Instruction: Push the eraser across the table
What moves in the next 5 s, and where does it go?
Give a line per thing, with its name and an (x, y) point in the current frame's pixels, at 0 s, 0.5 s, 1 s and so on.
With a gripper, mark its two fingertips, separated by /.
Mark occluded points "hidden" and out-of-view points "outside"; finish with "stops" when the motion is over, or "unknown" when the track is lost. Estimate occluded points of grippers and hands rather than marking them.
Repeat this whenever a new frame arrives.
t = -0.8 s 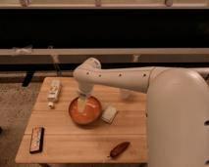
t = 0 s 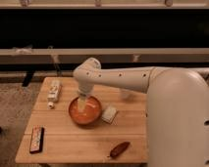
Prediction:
robot's right gripper: (80, 111)/(85, 92) (79, 111)/(84, 92) (79, 111)/(84, 92) (80, 111)/(85, 92) (75, 114)/(78, 95) (57, 130)/(59, 107) (34, 153)/(32, 127) (20, 165)/(12, 141) outside/(9, 142) (21, 162)/(14, 137) (24, 159)/(19, 134)

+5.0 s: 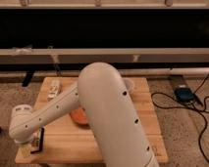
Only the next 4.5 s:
black whiteboard eraser with orange label: (37, 140) (37, 140) (38, 137) (39, 131) (41, 126) (43, 120) (46, 114) (50, 109) (51, 107) (51, 107)
white plastic bottle: (54, 93) (54, 93) (54, 93) (54, 93) (54, 93) (55, 93) (56, 90) (57, 87) (57, 86) (58, 85)
robot's right gripper: (24, 159)/(19, 134) (27, 158)/(23, 134) (30, 152)/(26, 129) (31, 145)/(28, 122) (31, 140)/(27, 118) (33, 133)/(29, 111) (35, 127)/(31, 106) (38, 120)/(34, 101) (42, 114)/(38, 94) (42, 111)/(36, 91)

